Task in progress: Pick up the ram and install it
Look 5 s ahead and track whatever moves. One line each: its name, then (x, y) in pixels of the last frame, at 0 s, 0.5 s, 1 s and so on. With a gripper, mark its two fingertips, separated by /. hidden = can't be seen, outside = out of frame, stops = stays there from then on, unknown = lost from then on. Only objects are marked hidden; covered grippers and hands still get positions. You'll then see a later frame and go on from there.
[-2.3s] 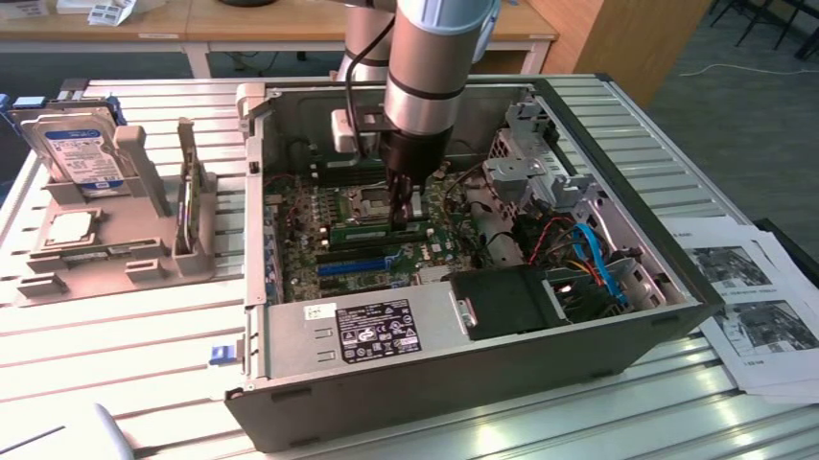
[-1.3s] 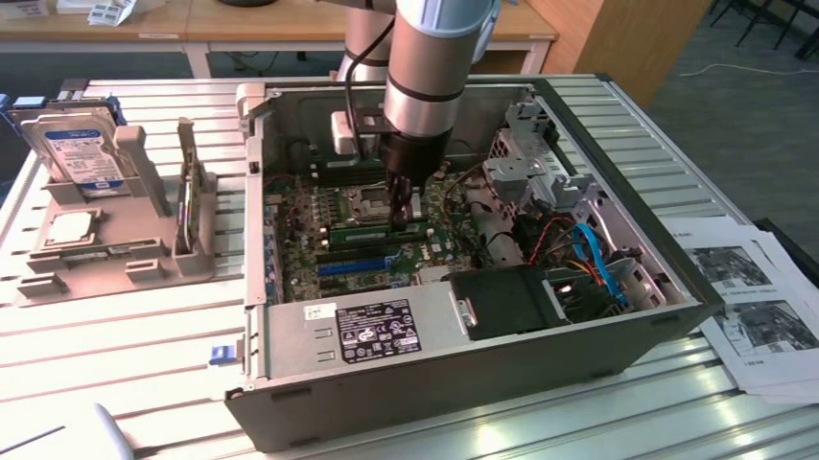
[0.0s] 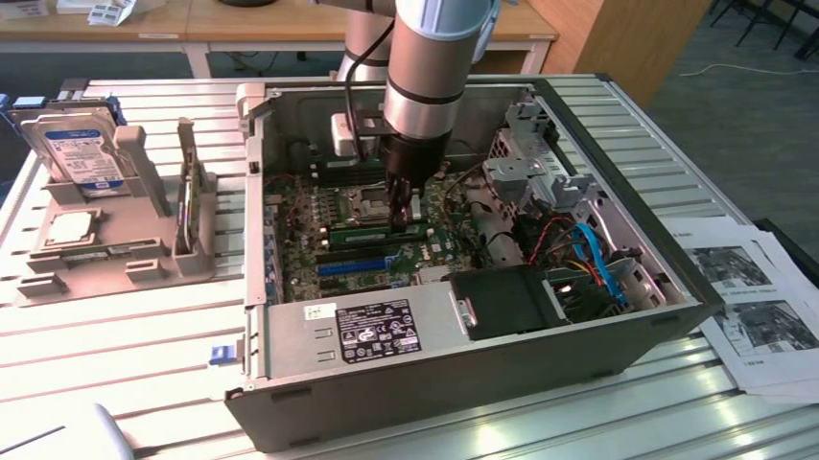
black robot gripper: (398, 233)/(397, 227) (398, 233)/(397, 227) (398, 233)/(397, 227) (399, 235)/(397, 227) (399, 236)/(397, 226) (399, 234)/(397, 224) (400, 232)/(397, 222) (400, 229)/(398, 219) (401, 224)/(398, 214) (401, 219)/(398, 209) (402, 213)/(399, 203)

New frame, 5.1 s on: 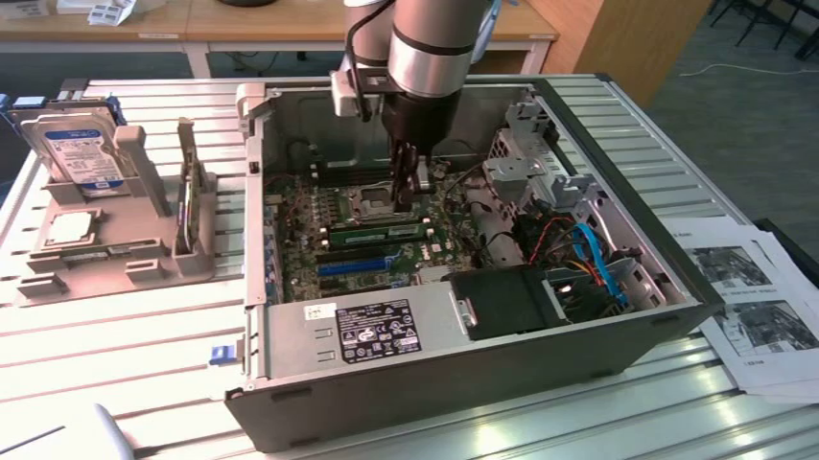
black robot gripper: (402, 212)/(399, 202) (403, 206)/(400, 196) (404, 199)/(402, 190) (405, 193)/(403, 184) (406, 187)/(404, 178) (407, 180)/(404, 171) (407, 174)/(405, 165) (408, 170)/(406, 161) (409, 165)/(407, 156) stops

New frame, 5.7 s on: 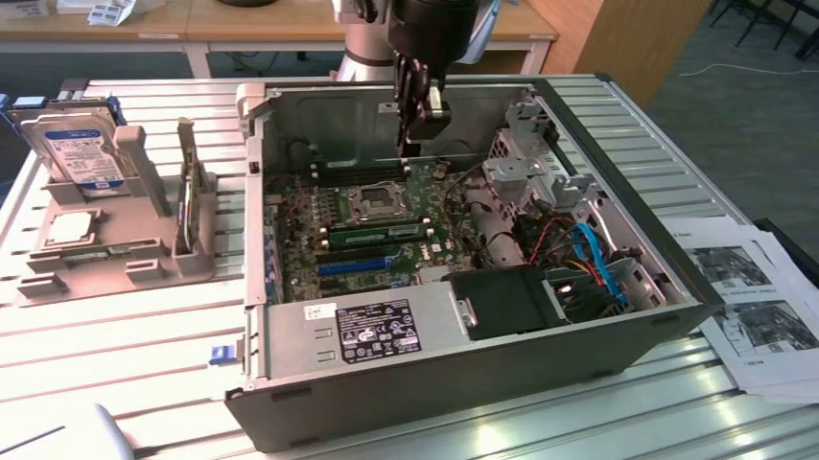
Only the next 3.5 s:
black robot gripper: (409, 157)/(407, 148) (409, 155)/(408, 149) (409, 153)/(408, 149) (409, 153)/(408, 149) (417, 153)/(416, 149) (426, 153)/(425, 149) (434, 154)/(433, 150) (439, 156)/(438, 152)

